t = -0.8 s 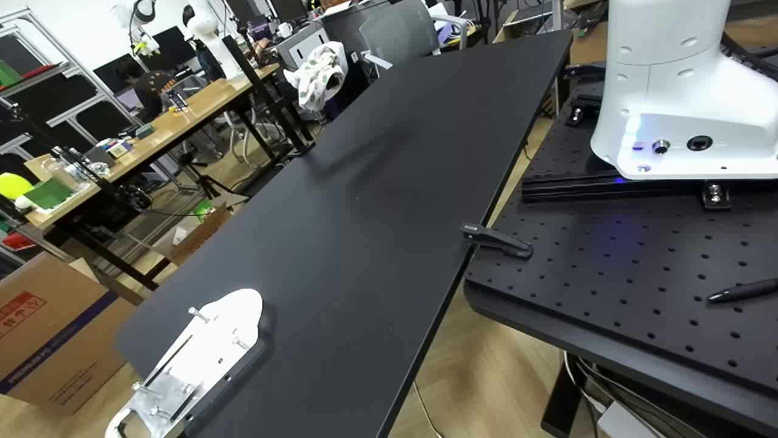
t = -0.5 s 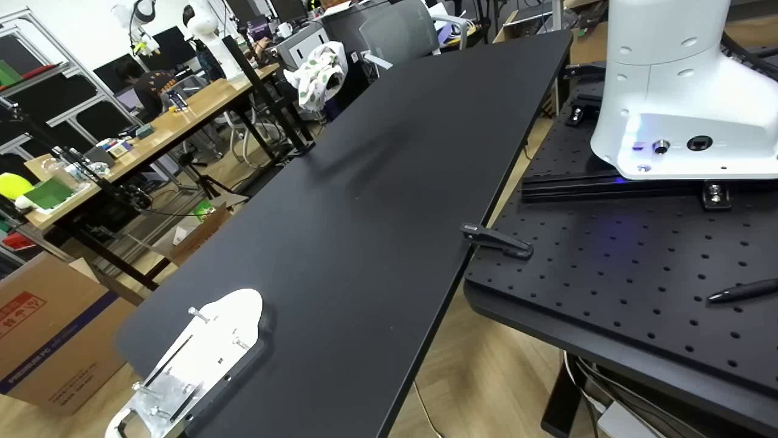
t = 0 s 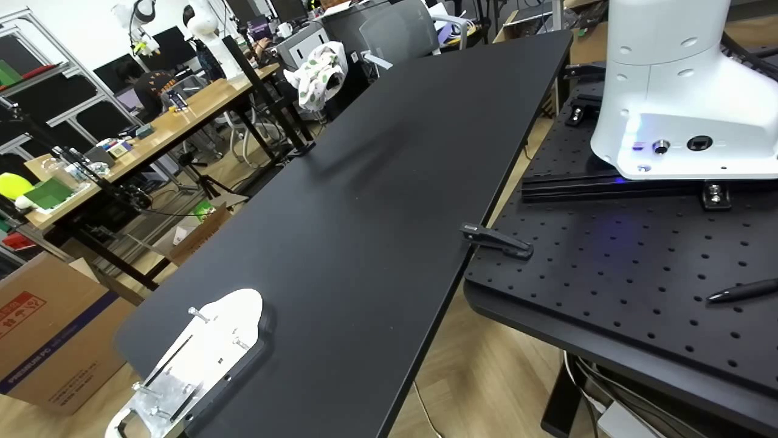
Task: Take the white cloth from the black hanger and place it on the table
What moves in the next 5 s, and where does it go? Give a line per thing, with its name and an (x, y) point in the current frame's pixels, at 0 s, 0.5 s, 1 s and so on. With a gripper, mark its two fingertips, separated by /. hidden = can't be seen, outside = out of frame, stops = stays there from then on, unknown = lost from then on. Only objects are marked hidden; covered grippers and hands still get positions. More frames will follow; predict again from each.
white patterned cloth: (319, 77) (319, 77) (319, 77) (319, 77) (319, 77) (319, 77) (319, 77) (319, 79) (321, 80) (337, 97) (360, 116)
black robot gripper: outside outside outside outside (332, 31)/(348, 21) (330, 47)/(342, 37) (327, 58)/(332, 52) (320, 58)/(325, 56) (317, 51)/(322, 49) (325, 56)/(330, 53) (348, 77)/(353, 74)

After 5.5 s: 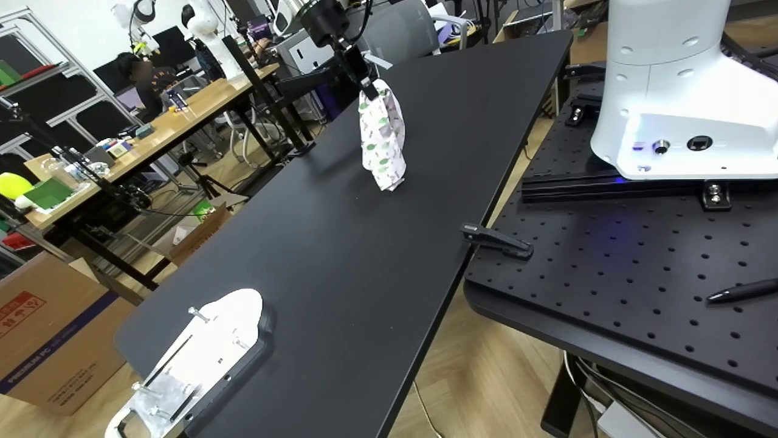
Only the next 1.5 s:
white patterned cloth: (383, 134) (384, 143) (386, 153) (387, 159)

